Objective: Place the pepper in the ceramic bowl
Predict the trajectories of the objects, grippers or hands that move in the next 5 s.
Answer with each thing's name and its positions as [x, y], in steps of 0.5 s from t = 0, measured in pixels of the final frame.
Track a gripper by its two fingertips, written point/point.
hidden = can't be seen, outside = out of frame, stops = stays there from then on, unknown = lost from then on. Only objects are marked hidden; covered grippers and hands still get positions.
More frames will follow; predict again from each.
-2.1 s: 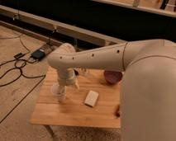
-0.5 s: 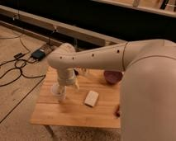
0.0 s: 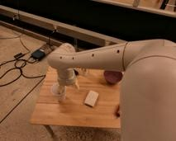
robot's right gripper: [61, 94]/[78, 92] [61, 94]/[78, 92] [61, 94]/[78, 92] [61, 94]/[78, 92] [61, 94]/[78, 92] [61, 94]/[78, 92] [61, 94]/[78, 92] [61, 94]/[78, 92] [62, 94]/[79, 92] [76, 90]/[92, 89] [90, 90]/[105, 92]

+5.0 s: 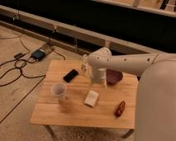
red pepper: [120, 109] [120, 109] [120, 109] [120, 109] [120, 109] [120, 109] [120, 109] [118, 104] [115, 92] [114, 84] hidden
robot's right gripper: [90, 90]/[105, 92] [97, 95]/[112, 99] [102, 100]/[117, 105] [106, 102]/[121, 108] [111, 105]/[126, 111] [114, 106]/[129, 112] [116, 107]/[124, 110] [117, 103]/[118, 103] [113, 89]/[114, 90] [113, 80]/[114, 80] [111, 75]/[112, 75]

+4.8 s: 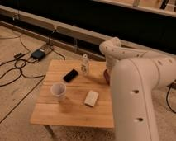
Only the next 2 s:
robot's right gripper: [112, 77]/[113, 77] [111, 73]/[112, 72] [106, 75]/[115, 74] [105, 75]/[120, 74] [104, 75]/[119, 73]

